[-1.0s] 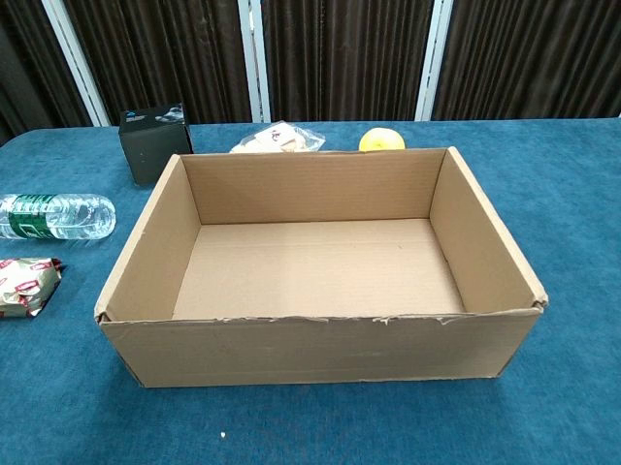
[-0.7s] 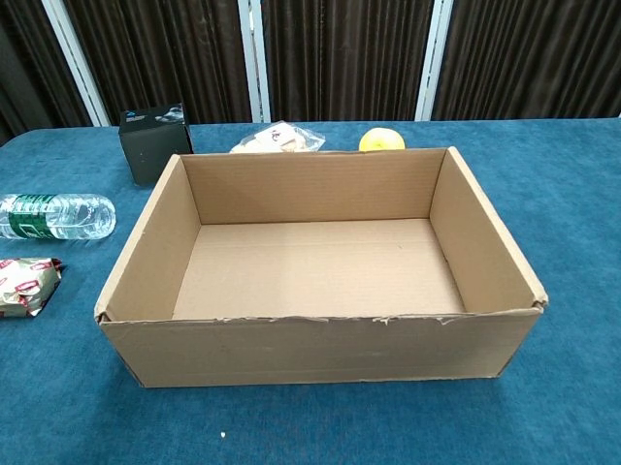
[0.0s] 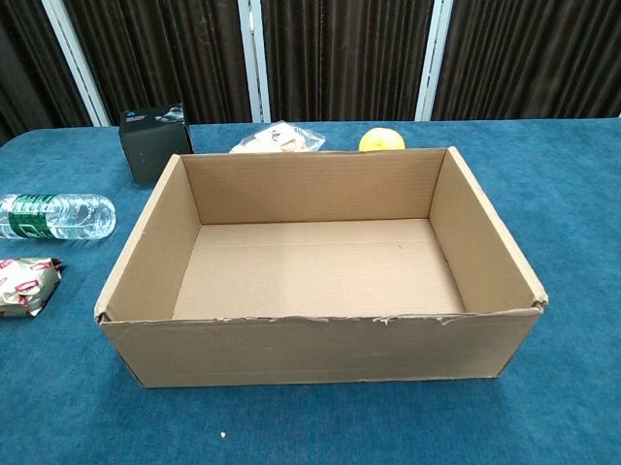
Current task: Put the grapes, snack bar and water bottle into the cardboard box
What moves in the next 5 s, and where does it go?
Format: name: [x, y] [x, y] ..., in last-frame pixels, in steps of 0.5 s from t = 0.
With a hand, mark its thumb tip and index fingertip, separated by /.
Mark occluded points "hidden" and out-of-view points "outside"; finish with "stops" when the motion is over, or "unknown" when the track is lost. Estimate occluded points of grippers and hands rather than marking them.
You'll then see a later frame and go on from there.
bunch of purple grapes: hidden hidden hidden [6, 131] [226, 239] [246, 274] stops
gold and red wrapped snack bar: [22, 287] [22, 287] [22, 287] [22, 287] [22, 287] [22, 287] [22, 287] [22, 287] [24, 283] [23, 220] [42, 101]
five-fingered robot hand: outside outside outside outside [211, 177]/[234, 99] [129, 199]/[182, 70] outside outside outside outside [23, 110]/[19, 46]

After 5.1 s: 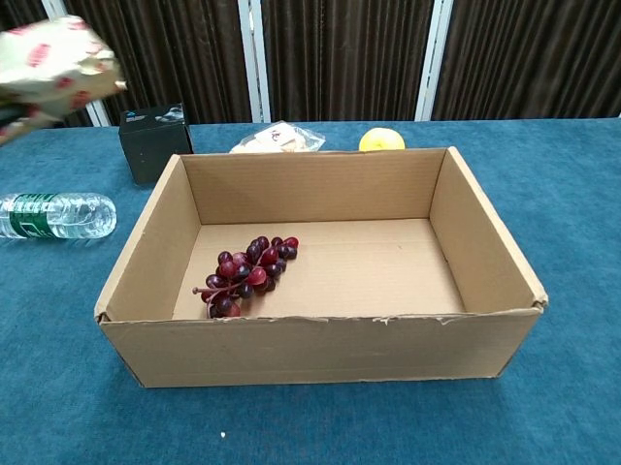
gold and red wrapped snack bar: [47, 75] [195, 189] [239, 231] [239, 231] [239, 231] [239, 231] [239, 231] [239, 231] [239, 231] [239, 231] [243, 238]
clear water bottle with green label: [49, 215] [49, 215] [49, 215] [49, 215] [49, 215] [49, 215] [58, 187] [122, 138] [218, 88] [319, 149] [360, 220]
five-fingered robot hand: [23, 110]/[19, 46] [177, 205]/[209, 117] [93, 192]/[133, 79] outside outside [31, 242]/[46, 193] [49, 213]/[50, 168] [116, 167]/[111, 119] [209, 125]/[207, 63] [309, 183]/[311, 124] [303, 186]/[319, 79]

